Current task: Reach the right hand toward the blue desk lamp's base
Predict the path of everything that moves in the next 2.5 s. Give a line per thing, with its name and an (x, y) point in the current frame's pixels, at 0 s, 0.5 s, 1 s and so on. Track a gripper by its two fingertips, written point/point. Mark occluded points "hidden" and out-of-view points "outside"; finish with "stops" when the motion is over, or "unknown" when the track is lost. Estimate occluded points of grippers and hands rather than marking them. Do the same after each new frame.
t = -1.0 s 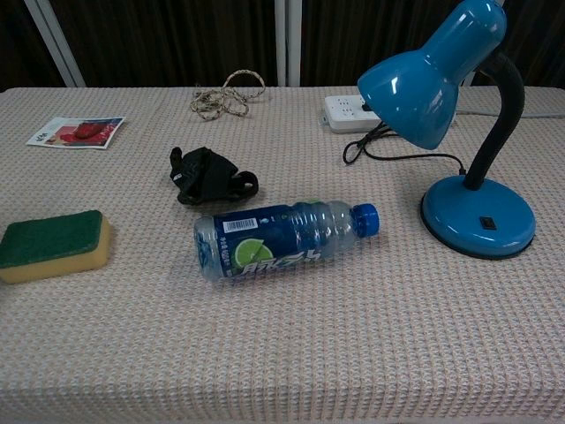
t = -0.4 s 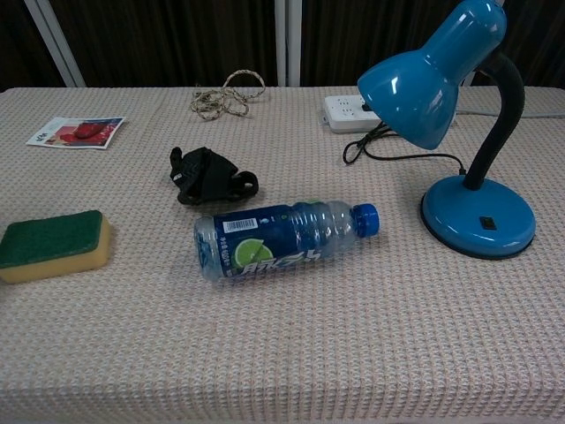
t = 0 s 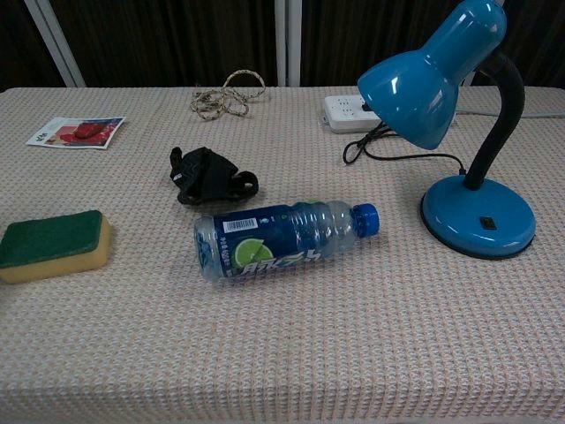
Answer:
robot gripper: outside outside outside (493, 215)/(554, 255) (485, 223)/(546, 270) outside

